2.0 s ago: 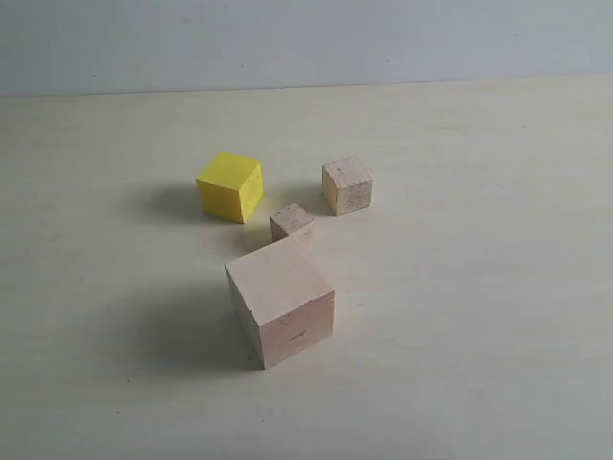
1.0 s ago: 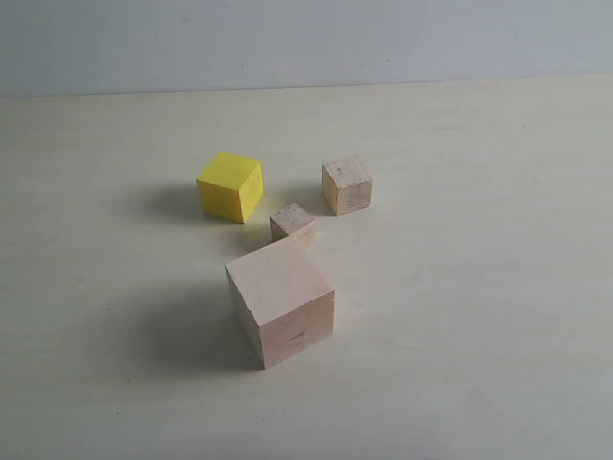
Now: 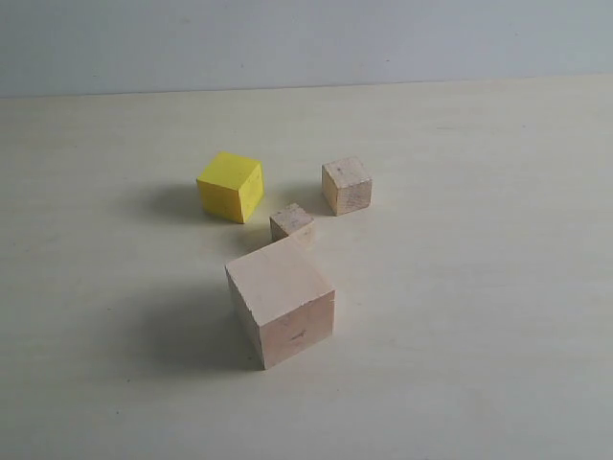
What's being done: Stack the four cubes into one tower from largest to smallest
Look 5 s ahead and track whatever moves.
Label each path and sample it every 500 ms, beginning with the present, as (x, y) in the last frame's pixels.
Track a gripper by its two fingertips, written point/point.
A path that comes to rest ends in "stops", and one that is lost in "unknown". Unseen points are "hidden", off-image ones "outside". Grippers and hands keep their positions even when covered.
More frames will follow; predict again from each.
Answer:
robot's left gripper: outside outside outside (128, 181)/(129, 181) (125, 195)/(125, 196) (142, 314)/(142, 315) (189, 350)/(190, 351) (202, 358)/(203, 358) (249, 351)/(249, 351) (262, 370)/(262, 370) (257, 375)/(258, 375)
robot's right gripper: outside outside outside (471, 241)/(471, 241) (456, 170)/(456, 170) (419, 219)/(435, 224) (424, 176)/(441, 175) (429, 154)/(446, 151) stops

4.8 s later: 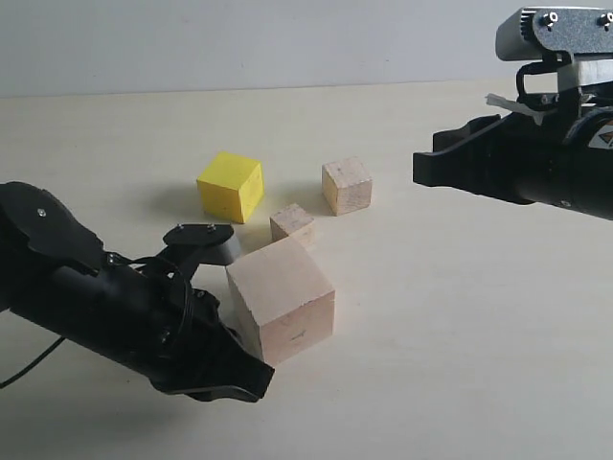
large wooden cube: (281, 301) (292, 296) (303, 292) (313, 289) (323, 286) (329, 285) (344, 259) (356, 250) (367, 243) (372, 241) (372, 241)
robot's left gripper: (263, 392)/(263, 393) (245, 337)/(246, 337) (270, 291)/(271, 291) (299, 265)/(300, 265) (253, 320)/(263, 325) (260, 303)/(292, 335) (297, 260)/(332, 289) (313, 243)/(353, 263) (332, 244)/(373, 263) (335, 241)/(376, 258) (225, 90)/(268, 95)
robot's right gripper: (430, 148)/(447, 146) (429, 152)/(446, 150) (429, 153)/(446, 150) (429, 154)/(446, 151) (427, 162)/(444, 159) (426, 169)/(442, 166) (425, 170)/(442, 167) (425, 170)/(442, 167) (425, 174)/(442, 171) (423, 183)/(440, 180) (419, 216)/(435, 213)

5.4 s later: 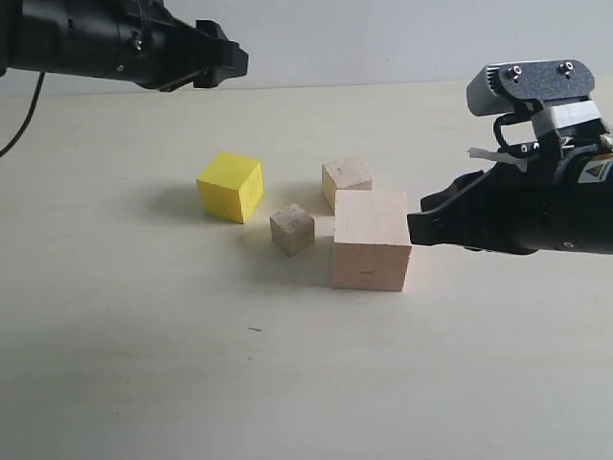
yellow cube: (230, 187) (230, 187) (230, 187) (230, 187) (226, 180) (221, 172) (216, 165) (237, 150) (306, 157) (348, 162) (355, 169)
robot's left gripper: (206, 64)/(253, 67) (221, 90)/(264, 102) (222, 79)/(267, 90) (217, 97)/(264, 110) (208, 118)/(268, 140) (207, 161)/(264, 182) (203, 153)/(248, 169) (210, 128)/(251, 152) (304, 125)/(313, 163) (359, 123)/(353, 174) (363, 128)/(359, 177)
robot's right gripper: (419, 213)/(436, 210) (418, 234)/(434, 231) (418, 236)/(434, 232) (418, 236)/(434, 232) (418, 237)/(434, 233) (418, 237)/(434, 233) (418, 237)/(434, 233) (482, 182)/(500, 183) (497, 193)/(514, 193) (496, 203)/(513, 204) (495, 205)/(513, 206)

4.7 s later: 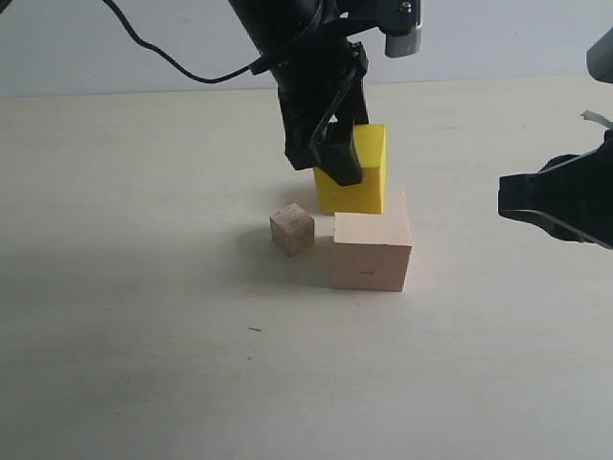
yellow cube: (351, 169) (357, 169) (364, 183) (370, 192) (372, 193) stops
robot's left gripper: (359, 131)/(352, 181) (364, 134)/(360, 181) (379, 155)/(376, 202) (371, 155)/(371, 201) (374, 158)/(376, 203) (374, 158)/(377, 202) (376, 158)/(380, 208) (371, 158)/(374, 209) (370, 153)/(372, 205) (365, 152)/(367, 204) (385, 148)/(391, 200)

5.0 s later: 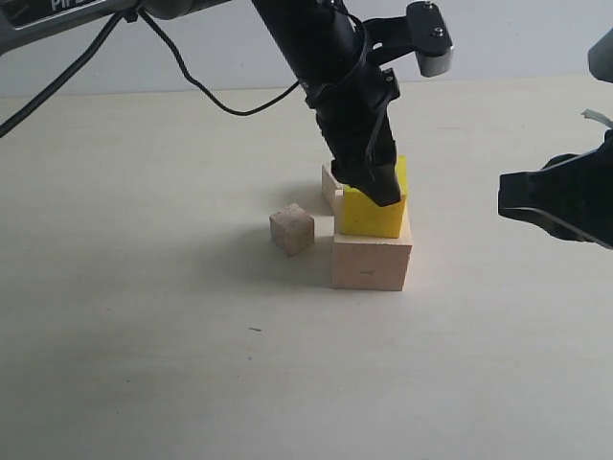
robot's left gripper: (385, 148)/(391, 200) (392, 146)/(400, 197) (393, 148)/(401, 199) (393, 150)/(398, 202) (394, 151)/(399, 203) (395, 150)/(401, 202) (392, 148)/(401, 199) (391, 151)/(399, 201) (390, 138)/(397, 195) (365, 77)/(367, 105) (285, 26)/(285, 27)
robot's right gripper: (495, 205)/(513, 206) (495, 205)/(513, 206) (495, 205)/(513, 206) (495, 205)/(513, 206) (495, 205)/(513, 206) (495, 205)/(513, 206) (495, 205)/(513, 206) (495, 205)/(513, 206) (495, 205)/(513, 206) (495, 205)/(513, 206) (497, 132)/(515, 132)

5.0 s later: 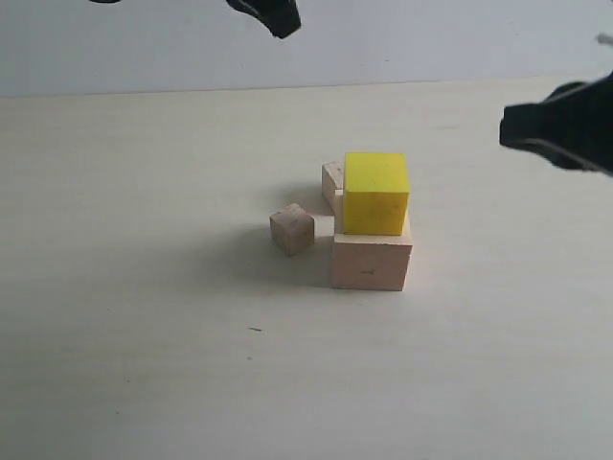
medium wooden cube: (347, 186) (347, 186) (347, 186) (347, 186) (347, 186) (347, 186) (347, 180) (349, 148) (350, 117) (382, 90) (414, 70)
robot's left gripper: (285, 26)/(285, 27) (127, 9)/(128, 10) (36, 33)/(37, 33) outside outside stops
robot's right gripper: (497, 132)/(515, 132) outside (379, 7)/(387, 7) (344, 54)/(352, 52) (325, 108)/(358, 99) (317, 153)/(365, 142) (318, 171)/(365, 160) (324, 178)/(361, 169) (330, 135)/(368, 123) (360, 10)/(409, 5) (376, 84)/(434, 92)

